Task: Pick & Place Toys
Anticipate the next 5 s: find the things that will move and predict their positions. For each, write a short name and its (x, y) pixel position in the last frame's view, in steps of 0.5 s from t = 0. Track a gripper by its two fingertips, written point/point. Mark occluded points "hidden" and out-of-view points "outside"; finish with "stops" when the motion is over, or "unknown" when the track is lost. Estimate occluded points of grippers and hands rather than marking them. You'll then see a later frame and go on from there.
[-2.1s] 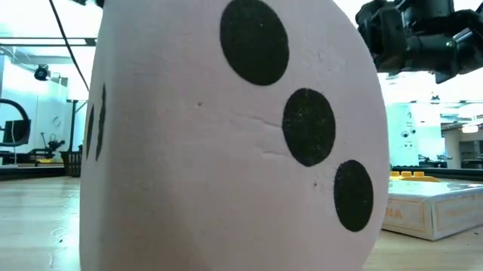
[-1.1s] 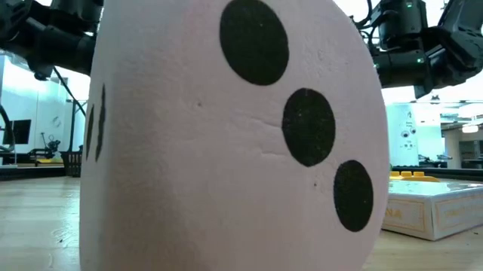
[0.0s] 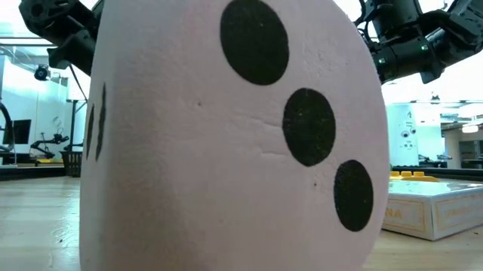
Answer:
left gripper: (208, 135)/(230, 132) (200, 132)/(234, 128) (204, 105)/(238, 102) (204, 98)/(234, 94) (202, 92)/(230, 88) (200, 87)/(226, 83) stops
right gripper: (279, 109)/(294, 113) (283, 117)/(298, 120) (294, 135)/(313, 139) (298, 147)/(321, 151) (304, 152)/(326, 156) (309, 158)/(332, 162) (300, 163)/(319, 167) (291, 167)/(307, 171) (287, 158)/(302, 162) (293, 130)/(308, 134) (315, 124)/(331, 128)

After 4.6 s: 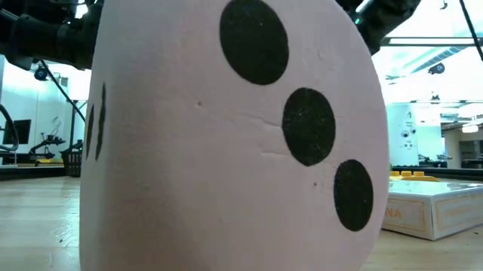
right gripper: (294, 124)/(309, 128) (321, 124)/(336, 128) (363, 145)/(378, 149) (370, 177)/(385, 179) (355, 166)/(380, 169) (331, 134)/(355, 138) (290, 108)/(312, 112) (259, 106)/(282, 110) (250, 105)/(275, 109) (264, 94)/(289, 97) (283, 81)/(306, 81)

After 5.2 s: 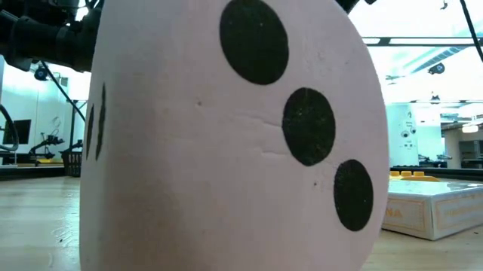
yellow toy brick: (411, 179) (411, 179) (411, 179) (411, 179) (409, 174) (402, 151) (398, 137) hidden hidden hidden hidden
right gripper: (291, 75)/(313, 75) (343, 110)/(374, 109) (375, 149)/(407, 147) (386, 176)/(416, 178) (401, 181)/(418, 182) (390, 156)/(405, 157) (358, 116)/(373, 117) (305, 82)/(320, 83) (264, 90)/(279, 94) (245, 100)/(269, 104) (260, 96)/(286, 99)

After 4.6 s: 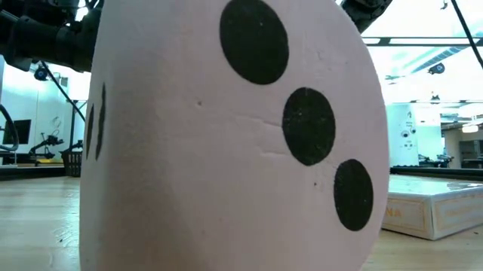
right gripper: (241, 102)/(268, 105) (264, 94)/(291, 98) (294, 102)/(321, 105) (313, 132)/(340, 135) (310, 147)/(335, 151) (307, 163)/(330, 167) (312, 164)/(332, 168) (322, 156)/(339, 159) (321, 137)/(336, 141) (291, 105)/(306, 108) (260, 90)/(278, 93)

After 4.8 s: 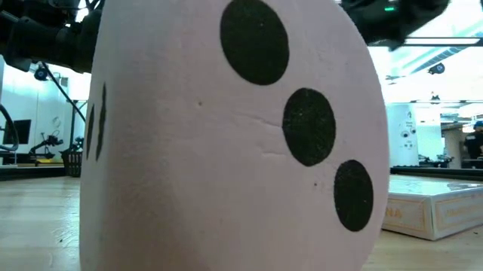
right gripper: (264, 87)/(279, 90) (255, 94)/(275, 98) (245, 102)/(272, 105) (279, 109)/(306, 113) (291, 143)/(317, 147) (275, 166)/(302, 169) (279, 173)/(294, 177) (279, 147)/(294, 151) (283, 105)/(298, 109) (266, 104)/(286, 107) (249, 102)/(274, 106)

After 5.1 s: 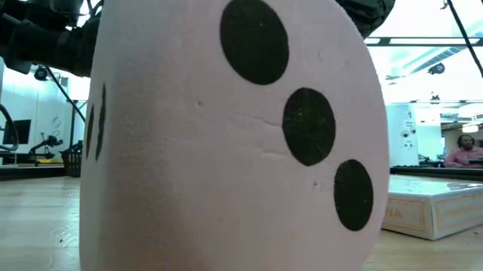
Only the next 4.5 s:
right gripper: (245, 102)/(272, 105) (272, 107)/(299, 111) (299, 115)/(327, 119) (327, 126)/(356, 128) (343, 134)/(372, 136) (347, 149)/(374, 151) (348, 169)/(373, 172) (343, 177)/(364, 181) (341, 169)/(360, 173) (340, 161)/(356, 165)

